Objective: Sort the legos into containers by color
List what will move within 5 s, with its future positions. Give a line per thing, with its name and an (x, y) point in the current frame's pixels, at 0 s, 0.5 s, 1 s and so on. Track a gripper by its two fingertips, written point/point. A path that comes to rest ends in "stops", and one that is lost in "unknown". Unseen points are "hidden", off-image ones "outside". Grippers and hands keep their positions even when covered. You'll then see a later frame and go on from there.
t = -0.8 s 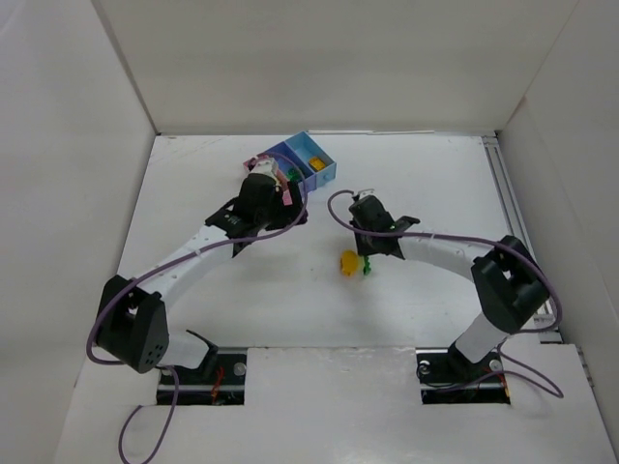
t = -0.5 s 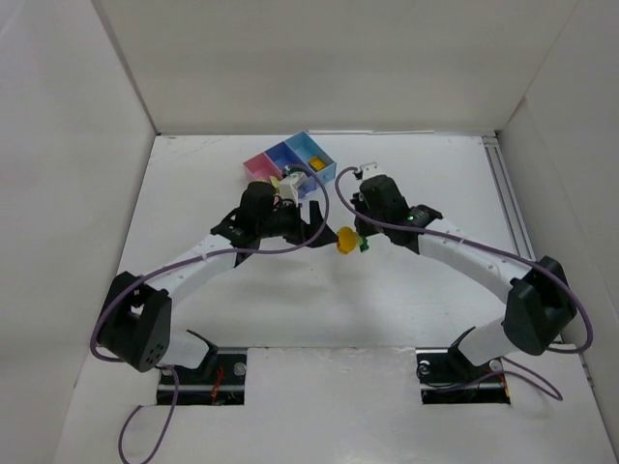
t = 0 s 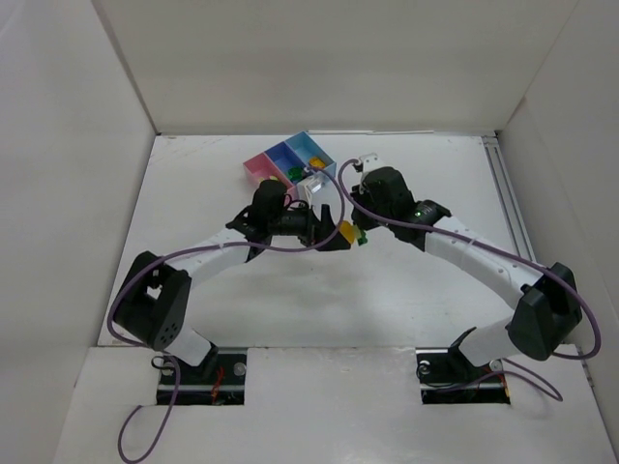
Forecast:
yellow rounded lego: (345, 233) (343, 234) (300, 212) (262, 190) (243, 172) (263, 170) (290, 186) (309, 205) (313, 208) (313, 208) (290, 200)
dark green lego: (362, 235) (363, 232) (354, 203) (333, 176) (302, 161) (298, 170) stops
light green lego: (356, 232) (356, 232) (307, 204) (267, 178) (248, 164) (269, 162) (300, 180) (322, 201) (326, 204) (326, 201) (355, 178)
robot's left gripper: (335, 237)/(350, 244) (341, 235)/(345, 237) (316, 224)/(322, 224) (245, 195)/(253, 191) (240, 178)/(248, 175) (253, 171)/(261, 169) (288, 188)/(292, 191) (308, 206)/(309, 211) (312, 207)/(314, 213) (311, 207)/(313, 213) (289, 200)/(293, 205)
robot's right gripper: (354, 215)/(356, 214) (357, 211)/(359, 211) (374, 195)/(376, 195) (323, 149)/(325, 148) (293, 146)/(295, 145) (283, 155)/(296, 145) (335, 179)/(339, 159) (341, 216)/(333, 193) (332, 215)/(325, 198) (323, 209)/(320, 202) (351, 185)/(349, 178)

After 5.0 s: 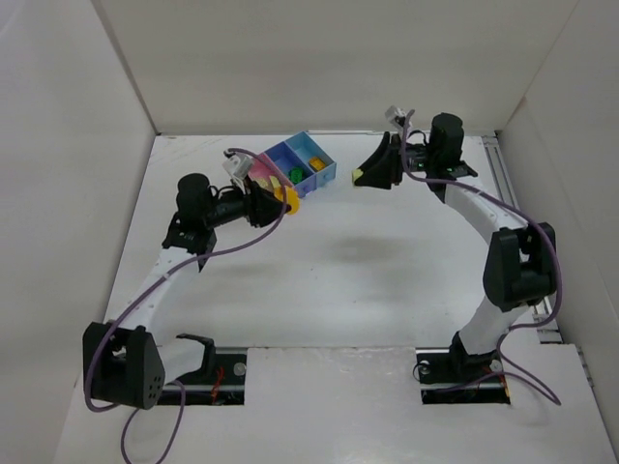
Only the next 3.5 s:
yellow rounded lego: (287, 199) (229, 179) (208, 178) (213, 180) (244, 160) (297, 126) (305, 145) (306, 152)
light green lego: (358, 176) hidden (276, 181) (276, 186) stops
robot's left gripper: (285, 199)/(290, 204) (225, 178)/(232, 173) (208, 186)/(216, 180) (213, 187)/(221, 181) (245, 167)/(253, 163) (294, 133)/(302, 130) (305, 136)/(312, 134) (294, 145)/(317, 138)
robot's right gripper: (353, 182)/(352, 175) (284, 161)/(291, 155) (273, 174)/(281, 168) (269, 179)/(283, 168) (334, 151)/(355, 142) (397, 178)/(425, 176) (405, 172)/(434, 170) (406, 171)/(434, 170)

